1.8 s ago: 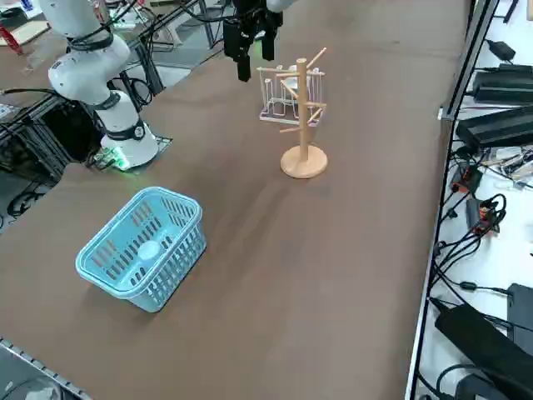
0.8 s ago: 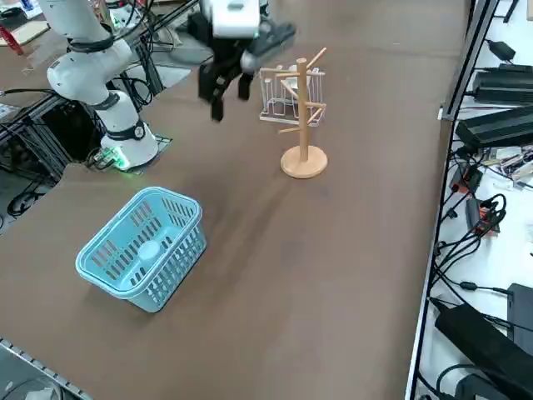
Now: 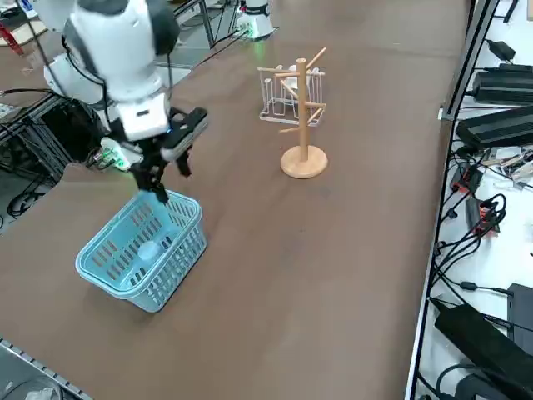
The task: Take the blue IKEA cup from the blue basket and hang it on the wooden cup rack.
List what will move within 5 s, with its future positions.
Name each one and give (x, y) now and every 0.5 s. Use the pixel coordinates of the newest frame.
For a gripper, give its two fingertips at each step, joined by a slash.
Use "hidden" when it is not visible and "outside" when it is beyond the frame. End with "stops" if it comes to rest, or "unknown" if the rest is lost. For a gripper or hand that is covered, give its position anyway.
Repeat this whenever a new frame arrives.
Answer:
gripper: (165, 200)/(188, 174) (150, 232)/(169, 204) (151, 250)/(169, 222) (148, 263)/(166, 235) (147, 266)/(164, 238) (147, 266)/(164, 238) (147, 266)/(165, 238) (147, 267)/(164, 239) (142, 269)/(159, 240) stops

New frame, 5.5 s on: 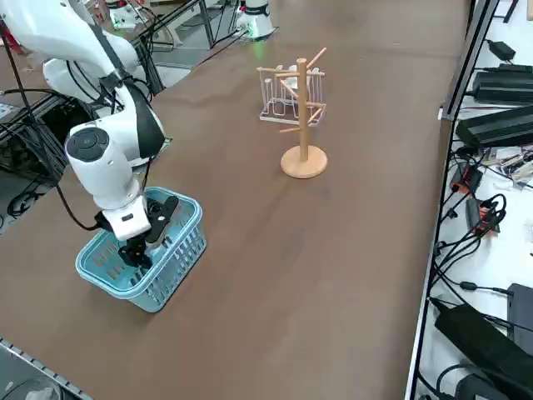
light blue cup: (156, 258) (161, 245) (167, 211) (173, 157) (207, 108) (242, 58) (257, 63) (273, 67) (285, 73) (290, 79) (288, 82)
gripper: (147, 267)/(161, 242) (155, 261)/(168, 236) (151, 227)/(165, 200) (162, 166)/(173, 136) (205, 107)/(206, 74) (237, 71)/(231, 37) (259, 69)/(251, 36) (272, 76)/(263, 43) (283, 85)/(275, 53) (291, 86)/(283, 56) (292, 89)/(282, 53)

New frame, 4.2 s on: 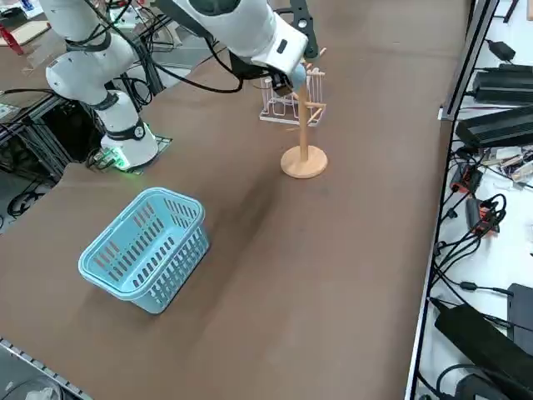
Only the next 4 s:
gripper: (288, 86)/(280, 55) (291, 87)/(283, 55) (292, 89)/(282, 53) (282, 83)/(276, 46) (242, 73)/(251, 44) (232, 73)/(256, 53) (232, 69)/(259, 50) (235, 65)/(261, 46) (235, 64)/(261, 46)

